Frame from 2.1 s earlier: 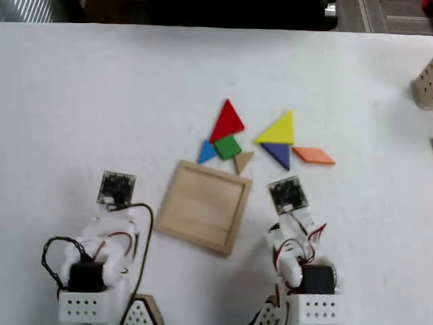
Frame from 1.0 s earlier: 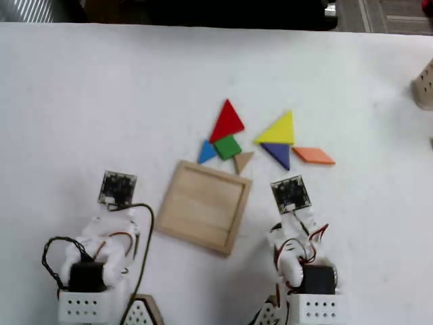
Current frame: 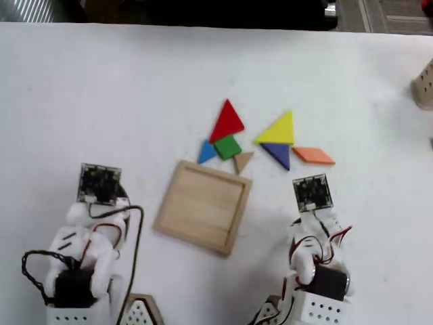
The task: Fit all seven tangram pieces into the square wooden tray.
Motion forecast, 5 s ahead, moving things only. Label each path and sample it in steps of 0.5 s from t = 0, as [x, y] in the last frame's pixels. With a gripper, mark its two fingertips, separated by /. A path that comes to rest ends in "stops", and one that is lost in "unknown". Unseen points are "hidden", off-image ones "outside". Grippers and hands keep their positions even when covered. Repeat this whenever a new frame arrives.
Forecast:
orange parallelogram: [313, 156] [313, 156] [313, 156] [313, 156] hidden hidden hidden hidden [322, 160] stops
left gripper: [106, 210]/[114, 211] [104, 171]/[112, 171] [104, 170]/[112, 170] stops
right gripper: [306, 225]/[313, 223] [306, 219]/[313, 218] [287, 188]/[295, 185] [269, 157]/[278, 153] [267, 154]/[279, 146] [268, 157]/[285, 146] [268, 160]/[288, 147] [267, 162]/[289, 150] [266, 161]/[292, 153] [266, 157]/[294, 153] [265, 156]/[294, 152]

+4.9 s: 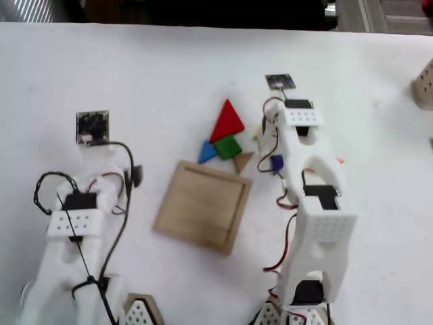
purple triangle: [280, 161] [281, 162] [282, 163] [283, 165] [283, 165] [286, 162] [277, 160] [242, 173] [213, 194] [210, 198] [208, 197]
right gripper: [265, 156]/[294, 152] [266, 155]/[294, 153] [269, 157]/[295, 156] [271, 159]/[295, 159] [273, 160]/[295, 159] [276, 158]/[298, 158] [265, 156]/[288, 155] [229, 173]/[250, 165] [201, 197]/[219, 185] [199, 203]/[216, 191] [202, 204]/[217, 193]

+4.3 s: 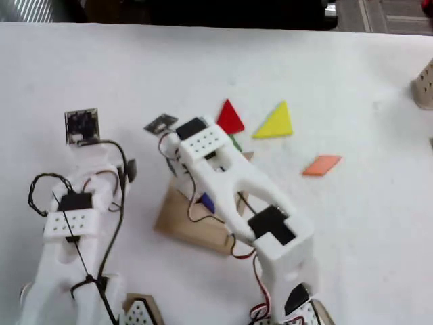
purple triangle: [211, 199] [209, 197] [206, 195] [204, 194] [199, 191] hidden hidden hidden [190, 180] stops
right gripper: [198, 202]/[216, 190] [201, 203]/[217, 192] [204, 204]/[218, 195] [207, 205]/[219, 197] [204, 203]/[213, 198] [196, 207]/[204, 203] [191, 208]/[198, 203] [191, 204]/[198, 199] [195, 201]/[202, 197] [208, 198]/[215, 194] [222, 195]/[229, 192]

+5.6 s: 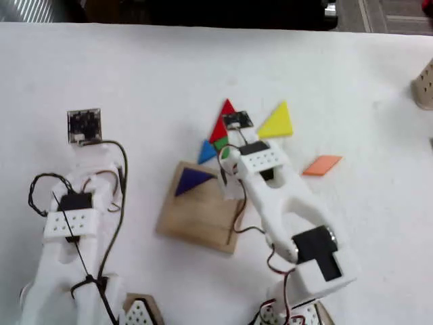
purple triangle: [191, 180] [171, 186] [165, 188] stops
orange parallelogram: [322, 165] [322, 165] [322, 165] hidden hidden [322, 165] [322, 165] [322, 166] [317, 176] stops
square wooden tray: [204, 207] [191, 209] [186, 209] stops
left gripper: [99, 168]/[106, 167] [99, 168]/[106, 167] [99, 168]/[106, 167] [99, 169]/[106, 168] [99, 169]/[106, 169] [101, 174]/[108, 174] [99, 179]/[106, 178] stops
right gripper: [231, 198]/[238, 196] [219, 193]/[226, 190] [213, 189]/[221, 186] [259, 179]/[267, 174] [304, 170]/[314, 162] [311, 178]/[318, 165] [315, 182]/[321, 162] [320, 179]/[325, 158] [325, 196]/[329, 172] [317, 191]/[326, 173] [309, 191]/[319, 169]

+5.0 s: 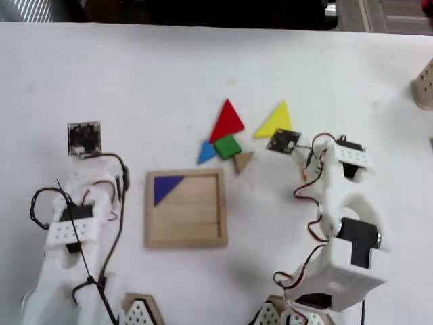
orange parallelogram: [316, 175] [315, 176] [314, 177] [317, 178] [297, 173] [262, 185] [227, 198] [198, 210] [194, 213] [194, 212] [190, 215]
right gripper: [309, 191]/[319, 169] [307, 188]/[320, 170] [305, 186]/[320, 171] [311, 183]/[324, 171] [287, 175]/[302, 164] [252, 189]/[266, 177] [218, 203]/[231, 191] [188, 216]/[201, 203] [187, 217]/[199, 205] [195, 211]/[204, 203] [197, 212]/[204, 206]

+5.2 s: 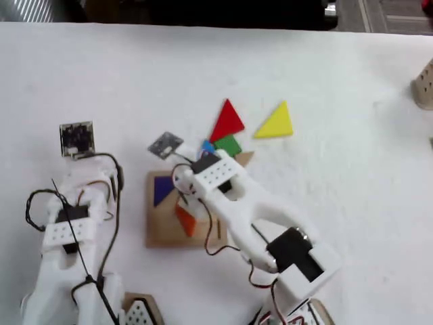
orange parallelogram: [186, 218] [174, 222] [171, 223] hidden hidden hidden [158, 223] stops
left gripper: [93, 179]/[100, 179] [93, 179]/[100, 179] [93, 179]/[100, 179] [93, 179]/[100, 179] [83, 181]/[90, 179] [72, 182]/[79, 179] [62, 183]/[69, 179] stops
right gripper: [195, 217]/[202, 211] [183, 226]/[189, 220] [186, 226]/[192, 220] [182, 247]/[188, 241] [177, 243]/[184, 237] [173, 239]/[180, 233] [168, 236]/[175, 230] [174, 227]/[181, 221] [170, 244]/[177, 238] [162, 248]/[169, 242] [162, 244]/[168, 238]

